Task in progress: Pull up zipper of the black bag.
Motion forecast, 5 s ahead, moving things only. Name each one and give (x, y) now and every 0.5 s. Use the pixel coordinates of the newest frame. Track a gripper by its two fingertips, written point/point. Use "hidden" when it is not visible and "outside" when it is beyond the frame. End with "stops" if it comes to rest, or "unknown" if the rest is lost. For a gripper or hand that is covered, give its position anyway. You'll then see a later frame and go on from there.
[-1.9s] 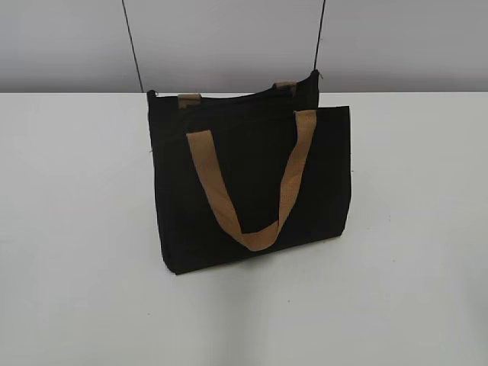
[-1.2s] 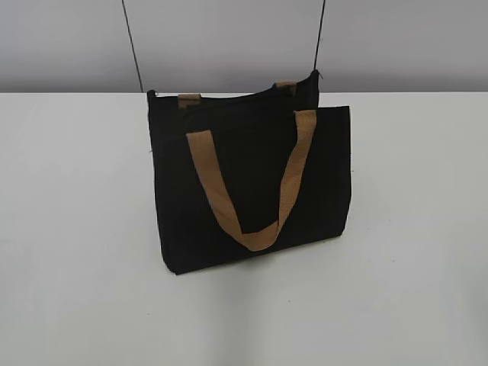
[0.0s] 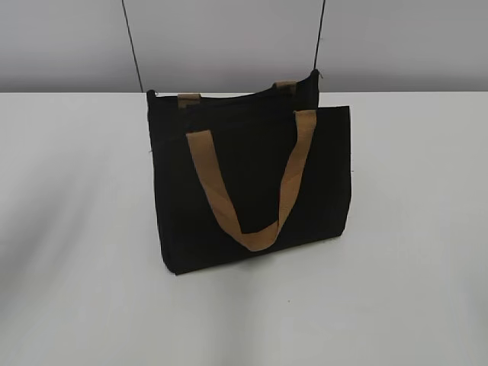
metal zipper pull with ring: hidden hidden hidden hidden hidden hidden (151, 154) (155, 125) (153, 120) (151, 114) (153, 113)
robot's left gripper: outside/(1, 39) (65, 138)/(88, 141) (129, 188)/(151, 200) (154, 195)/(177, 211) (168, 178)/(184, 188) (169, 192)/(181, 200) (163, 177)/(164, 177) (126, 114)/(127, 114) (120, 109)/(121, 110) (108, 83)/(109, 83) (105, 78)/(106, 78)
robot's right gripper: outside outside outside outside outside outside outside outside outside outside (427, 227)/(455, 201)

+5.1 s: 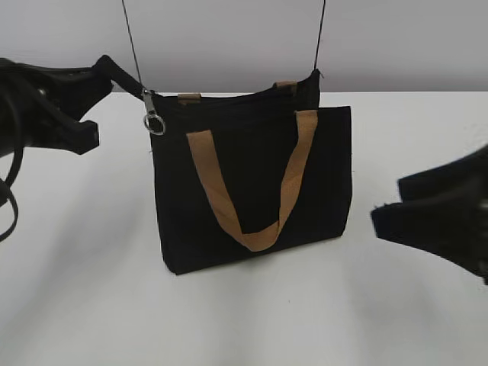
metal zipper pull with ring: (153, 114) (154, 114) (153, 114) (152, 114) (149, 112) (149, 105) (173, 103) (196, 101) (223, 100) (262, 100) (300, 100)
robot's left gripper: (105, 80)/(106, 80) (106, 82)/(106, 82) (106, 82)/(107, 82) (106, 82)/(107, 82) (106, 82)/(107, 82) (105, 105)/(105, 105) (109, 142)/(109, 142) (84, 141)/(85, 142) (83, 143)/(84, 143) (82, 145)/(82, 146) (61, 162)/(90, 169)
robot's right gripper: (377, 219)/(401, 192) (241, 152)/(260, 130) (162, 139)/(183, 118) (145, 144)/(163, 126) (154, 120)/(157, 117) (155, 102)/(155, 102) (176, 101)/(176, 101) (200, 99)/(200, 99) (256, 86)/(256, 86) (323, 86)/(323, 86) (312, 96)/(324, 93)

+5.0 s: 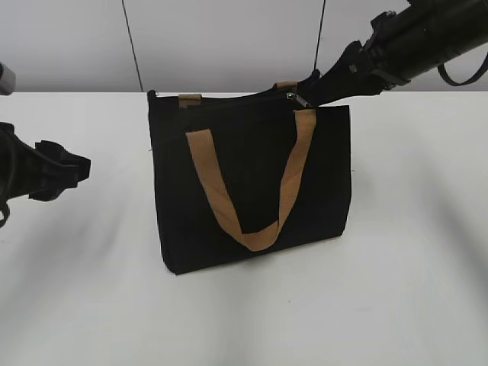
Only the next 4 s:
robot's left gripper: (61, 162)/(90, 169) (45, 173)/(78, 177) outside/(21, 196) outside outside stops
robot's right gripper: (312, 96)/(324, 93) (316, 123)/(330, 114) (392, 183)/(410, 167) outside outside stops

